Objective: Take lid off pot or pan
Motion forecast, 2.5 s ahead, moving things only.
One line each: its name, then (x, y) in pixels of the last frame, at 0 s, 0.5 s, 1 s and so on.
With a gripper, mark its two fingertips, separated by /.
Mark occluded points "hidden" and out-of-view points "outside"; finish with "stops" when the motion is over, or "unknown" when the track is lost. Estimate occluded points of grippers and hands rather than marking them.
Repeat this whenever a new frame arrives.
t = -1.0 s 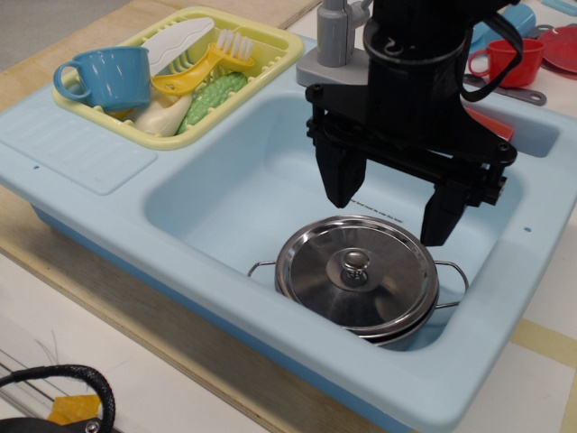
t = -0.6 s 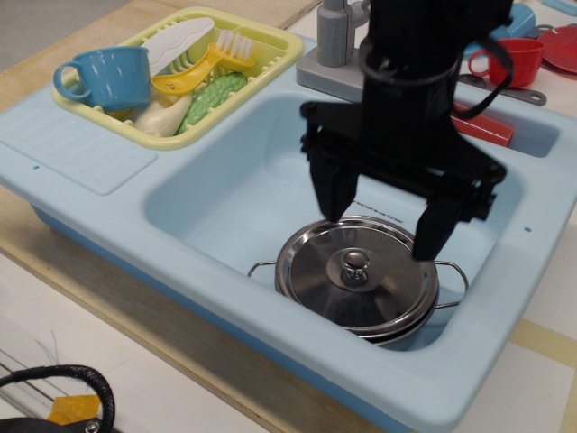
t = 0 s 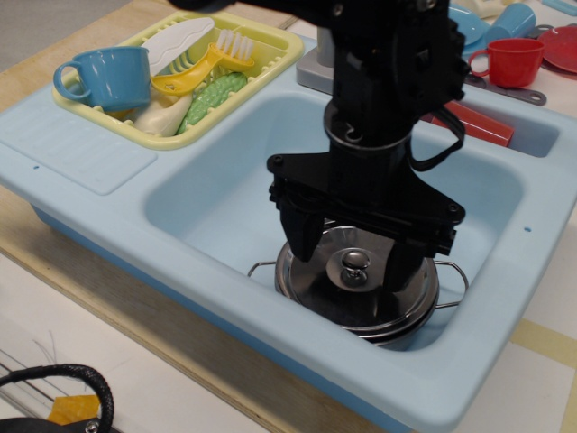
steel pot lid: (356, 275) (356, 275) (353, 271) (343, 214) (332, 162) (307, 170)
black robot gripper: (305, 261)/(392, 291) (322, 282)/(375, 294) (335, 283)/(362, 289) (326, 225)/(355, 230) (317, 174)/(343, 178) (294, 183)/(318, 183)

